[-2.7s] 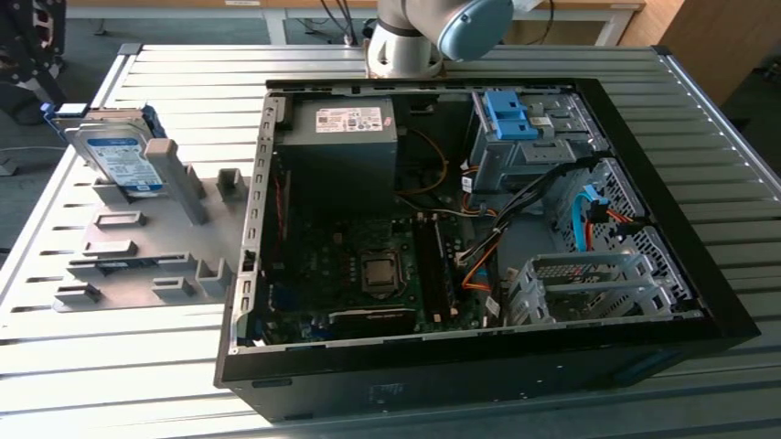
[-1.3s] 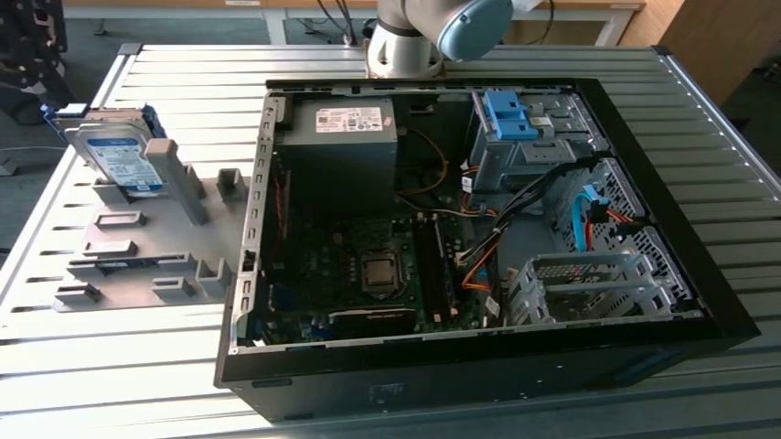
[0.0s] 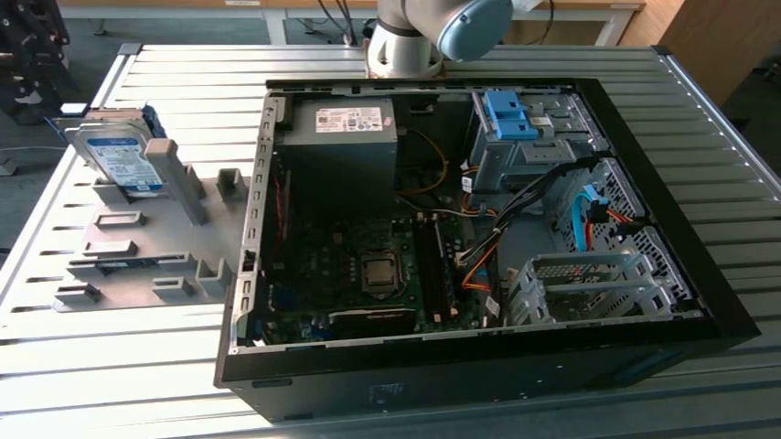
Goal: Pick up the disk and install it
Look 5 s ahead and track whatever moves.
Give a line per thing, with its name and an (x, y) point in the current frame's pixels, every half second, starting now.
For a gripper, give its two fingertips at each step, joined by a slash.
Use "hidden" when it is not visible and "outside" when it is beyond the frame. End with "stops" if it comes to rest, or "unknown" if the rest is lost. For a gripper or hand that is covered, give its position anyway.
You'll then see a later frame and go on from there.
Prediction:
gripper: (72, 92)/(56, 114) (73, 91)/(57, 113) (74, 91)/(59, 112) (76, 92)/(61, 118) (76, 97)/(61, 123) (79, 100)/(65, 125) (82, 106)/(68, 131) (84, 112)/(72, 134) (85, 114)/(74, 135) stops

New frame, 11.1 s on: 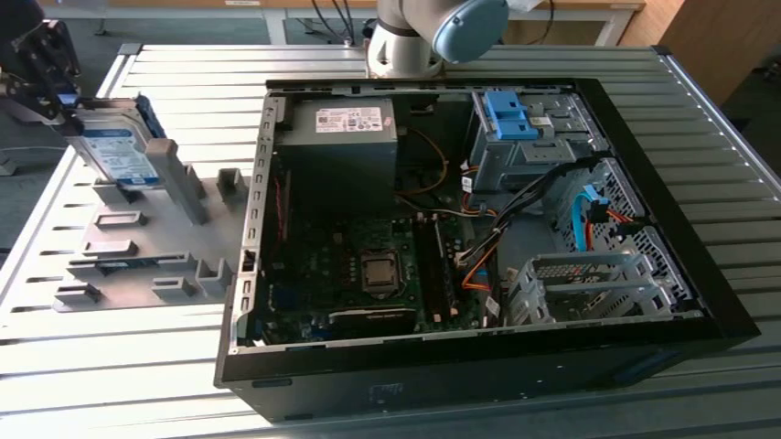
hard disk in blue caddy: (118, 145) (117, 143) (115, 140) (113, 138) (113, 137) (112, 136) (112, 134) (111, 133) (110, 132) (109, 130) (107, 127)
gripper: (83, 117)/(75, 132) (80, 112)/(71, 127) (79, 111)/(70, 126) (79, 111)/(70, 126) (78, 110)/(69, 125) (76, 107)/(67, 122) (75, 105)/(66, 121) (74, 105)/(66, 120) (74, 105)/(66, 120) (73, 102)/(64, 118) (70, 98)/(61, 114)

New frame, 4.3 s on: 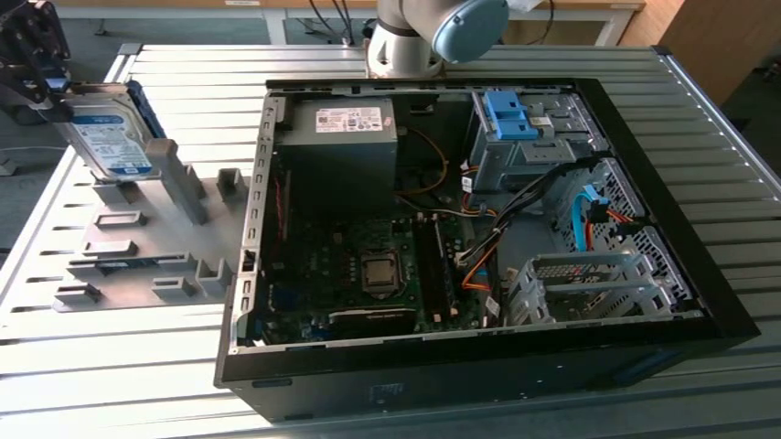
hard disk in blue caddy: (110, 132) (108, 128) (106, 125) (104, 121) (103, 119) (101, 116) (99, 113) (97, 110) (96, 107) (94, 104) (92, 101)
gripper: (74, 104)/(65, 119) (71, 100)/(62, 115) (68, 96)/(59, 111) (65, 91)/(55, 107) (62, 88)/(53, 104) (61, 86)/(51, 101) (58, 82)/(48, 97) (55, 78)/(45, 93) (53, 75)/(43, 90) (51, 72)/(40, 87) (48, 68)/(37, 84)

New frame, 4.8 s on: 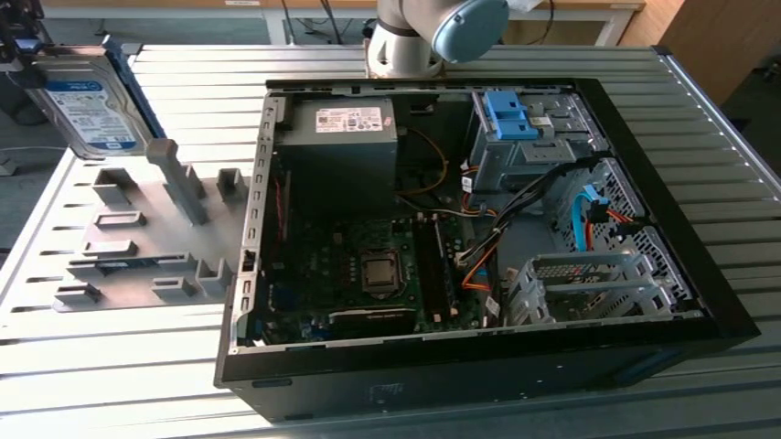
hard disk in blue caddy: (93, 102) (91, 99) (89, 95) (88, 91) (85, 88) (84, 84) (81, 80) (78, 76) stops
gripper: (49, 70)/(39, 85) (46, 65)/(35, 81) (43, 62)/(33, 77) (41, 58)/(30, 73) (38, 54)/(26, 69) (35, 50)/(24, 66) (31, 45)/(19, 60) (28, 40)/(16, 56) stops

